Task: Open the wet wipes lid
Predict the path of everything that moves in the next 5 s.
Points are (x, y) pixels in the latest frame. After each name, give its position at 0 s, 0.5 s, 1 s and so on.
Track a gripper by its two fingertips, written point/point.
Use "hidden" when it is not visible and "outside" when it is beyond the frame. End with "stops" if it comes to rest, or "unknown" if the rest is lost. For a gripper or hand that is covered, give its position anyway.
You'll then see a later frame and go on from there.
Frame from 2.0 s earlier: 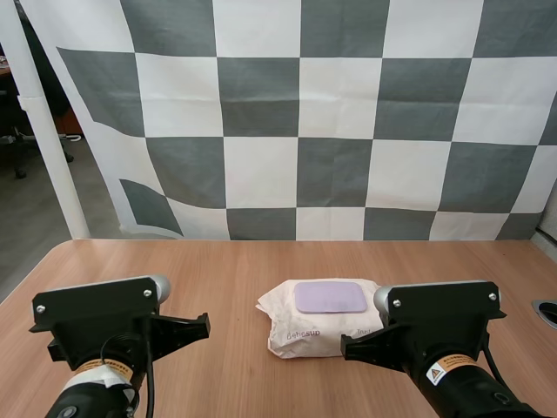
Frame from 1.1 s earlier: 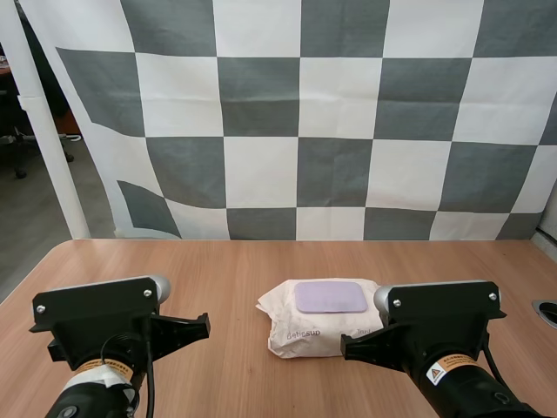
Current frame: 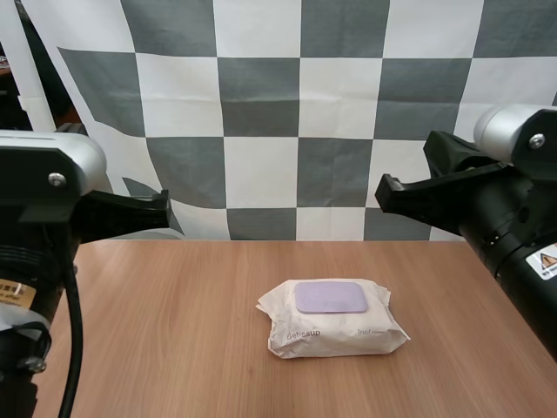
robot's left gripper: (76, 136)/(77, 136) (102, 171)/(102, 171) (155, 219)/(155, 219) (175, 247)/(216, 270) (198, 286)/(232, 317) (233, 304)/(263, 332) (262, 318)/(281, 354) (274, 312)/(294, 345) (278, 316)/(298, 347) (292, 331)/(301, 345) (294, 336)/(298, 341)
robot's right gripper: (438, 139)/(438, 139) (409, 176)/(409, 176) (386, 204)/(386, 204) (378, 215)/(397, 207) (376, 224)/(424, 198) (377, 226)/(425, 200) (378, 229)/(425, 203) (377, 231)/(424, 205) (377, 234)/(425, 208) (378, 245)/(425, 218) (348, 299)/(384, 265)

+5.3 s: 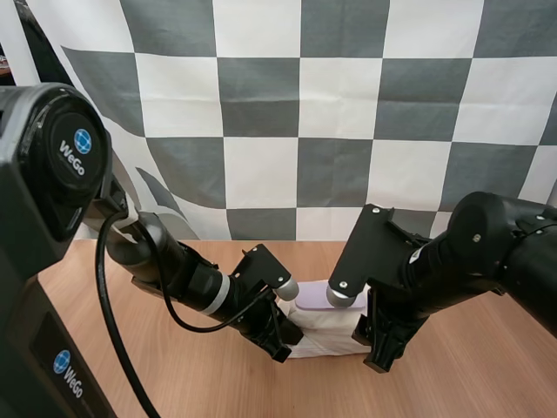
robot's right gripper: (360, 337)/(378, 290) (350, 328)/(357, 281) (338, 321)/(345, 275) (336, 316)/(343, 271) (337, 319)/(343, 275) (341, 309)/(342, 300) (340, 293)/(341, 286) (341, 290)/(342, 284) (343, 273)/(343, 272) (342, 265)/(343, 264) (341, 263)/(341, 263)

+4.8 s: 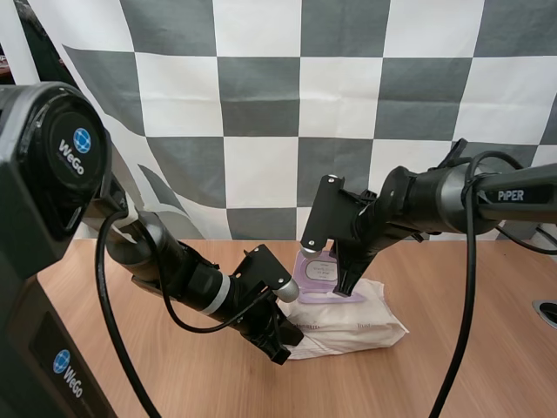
robot's left gripper: (297, 341)/(298, 342) (297, 341)/(298, 342) (297, 341)/(297, 342) (299, 345)/(300, 348) (286, 323)/(301, 355) (263, 254)/(277, 292) (233, 211)/(233, 212) (257, 207)/(257, 207) (247, 199)/(247, 199) (248, 190)/(248, 190) (251, 186)/(251, 186)
robot's right gripper: (342, 265)/(343, 264) (338, 263)/(338, 263) (336, 274)/(336, 274) (342, 240)/(342, 240) (383, 199)/(383, 199) (398, 190)/(398, 190) (406, 180)/(406, 180) (398, 176)/(398, 176) (413, 221)/(413, 221) (410, 277)/(410, 277) (405, 292)/(405, 292)

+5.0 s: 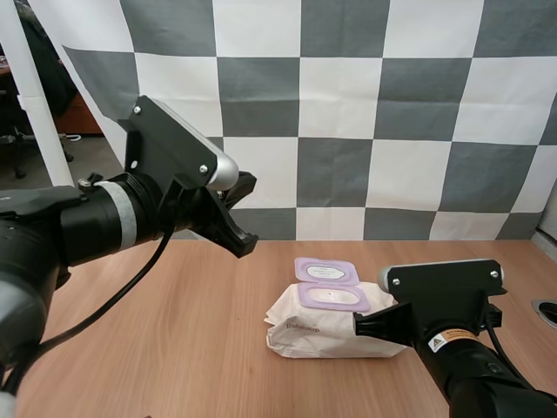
robot's left gripper: (251, 186)/(251, 186) (263, 196)/(263, 196) (203, 224)/(204, 224) (144, 257)/(144, 257) (180, 277)/(180, 277) (168, 290)/(168, 290) (148, 285)/(148, 285) stops
robot's right gripper: (405, 292)/(405, 292) (405, 292)/(405, 292) (405, 292)/(405, 292) (405, 292)/(405, 292) (405, 292)/(405, 292) (405, 292)/(405, 292) (412, 272)/(412, 272) (417, 262)/(417, 262) (411, 277)/(411, 277) (408, 314)/(408, 314) (408, 314)/(408, 314)

